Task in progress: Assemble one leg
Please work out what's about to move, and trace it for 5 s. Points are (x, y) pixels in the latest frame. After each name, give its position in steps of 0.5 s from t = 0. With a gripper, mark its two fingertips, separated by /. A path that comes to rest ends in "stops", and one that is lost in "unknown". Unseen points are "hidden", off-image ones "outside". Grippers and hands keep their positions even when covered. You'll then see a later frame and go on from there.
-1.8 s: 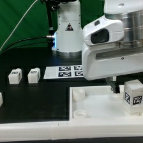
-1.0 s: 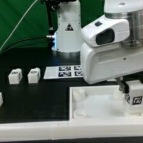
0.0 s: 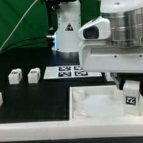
gripper: (125, 89)/(140, 89) (129, 87)/(141, 91) (137, 85)/outside (133, 83)/outside (122, 87)/outside (120, 91)/outside (119, 93)/outside (125, 92)/(139, 89) (125, 92)/(139, 90) (128, 89)/(141, 92) (133, 88)/(142, 93)

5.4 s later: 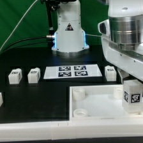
gripper: (128, 85)/outside (122, 87)/outside (118, 88)/outside (118, 91)/outside (125, 90)/(138, 88) (125, 90)/(139, 89) (129, 89)/(142, 92) (133, 87)/outside (131, 85)/outside (126, 85)/outside (119, 88)/outside

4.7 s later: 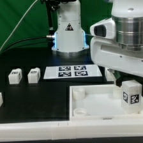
gripper: (122, 86)/outside (118, 89)/outside (118, 93)/outside (125, 91)/(137, 88) (125, 90)/(138, 89) (128, 88)/(141, 91) (131, 87)/(141, 93) (134, 87)/(139, 94) (131, 84)/outside (123, 86)/outside (117, 90)/outside

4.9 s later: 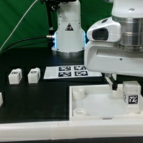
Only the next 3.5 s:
white square tabletop: (108, 102) (108, 102) (108, 102) (108, 102) (108, 102) (108, 101) (108, 98) (108, 97)
gripper: (118, 89)/outside (115, 92)/outside (121, 92)/(140, 91) (124, 92)/(138, 91) (127, 90)/(140, 93) (130, 88)/(139, 94) (134, 88)/(135, 95) (135, 88)/(135, 94)

